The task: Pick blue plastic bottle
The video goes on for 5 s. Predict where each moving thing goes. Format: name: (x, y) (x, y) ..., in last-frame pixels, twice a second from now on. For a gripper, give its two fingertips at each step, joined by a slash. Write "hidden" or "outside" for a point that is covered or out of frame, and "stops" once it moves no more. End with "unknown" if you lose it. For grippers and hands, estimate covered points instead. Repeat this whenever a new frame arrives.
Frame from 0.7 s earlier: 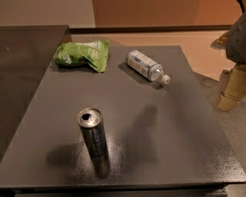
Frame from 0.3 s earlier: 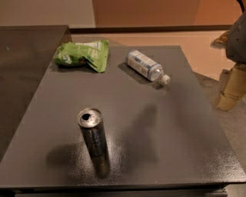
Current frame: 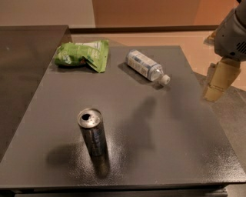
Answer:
plastic bottle with blue label: (146, 67) (146, 67) (146, 67) (146, 67) (146, 67) (146, 67) (146, 67) (145, 65) (146, 58) (147, 48) (147, 37)
robot gripper: (208, 100)/(205, 42) (183, 90)/(191, 42) (163, 83)/(178, 45) (149, 80)/(168, 49) (142, 79)/(165, 53) (136, 79)/(162, 57) (137, 76)/(157, 60) (140, 72)/(153, 60) (141, 67)/(153, 54) (143, 58)/(154, 44) (144, 48)/(155, 34)

